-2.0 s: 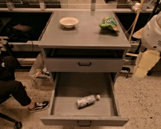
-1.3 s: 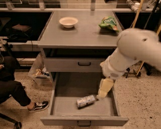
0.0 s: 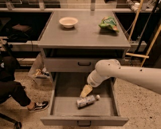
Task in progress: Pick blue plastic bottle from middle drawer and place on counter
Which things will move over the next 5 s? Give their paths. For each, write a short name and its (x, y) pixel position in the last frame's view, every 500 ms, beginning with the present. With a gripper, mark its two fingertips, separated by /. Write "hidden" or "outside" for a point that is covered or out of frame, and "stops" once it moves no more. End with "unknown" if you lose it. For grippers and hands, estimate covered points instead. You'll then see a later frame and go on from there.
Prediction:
robot gripper with yellow fingers: (82, 97)/(89, 78) (82, 98)/(88, 80) (83, 96)/(88, 81) (84, 98)/(89, 82) (85, 101)/(91, 85) (86, 105)/(92, 87) (85, 107)/(90, 89) (83, 108)/(89, 91) (82, 106)/(87, 93) (82, 105)/(85, 96) (84, 102)/(87, 95)

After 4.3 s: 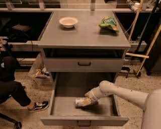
blue-labelled plastic bottle: (87, 102) (88, 101) (91, 99) (103, 85) (115, 72) (116, 70) (116, 68) (119, 53) (123, 25) (126, 15) (106, 21)
robot gripper with yellow fingers: (81, 105)/(85, 95) (83, 103)/(86, 95) (86, 100)/(89, 93) (98, 87)/(101, 80) (110, 74)/(114, 67) (110, 71)/(114, 64) (110, 69)/(114, 62) (113, 55)/(117, 45) (115, 28)/(120, 16) (116, 18)/(120, 9) (98, 24)/(102, 15)

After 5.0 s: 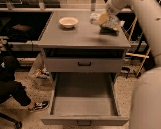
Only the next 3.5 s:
blue-labelled plastic bottle: (106, 21) (94, 34) (93, 33) stops
robot gripper with yellow fingers: (98, 24)/(102, 15) (88, 36)/(92, 28) (87, 36)/(91, 28) (87, 38)/(92, 26) (86, 40)/(93, 24) (86, 41)/(93, 22) (87, 40)/(94, 21) (100, 27)/(108, 8)

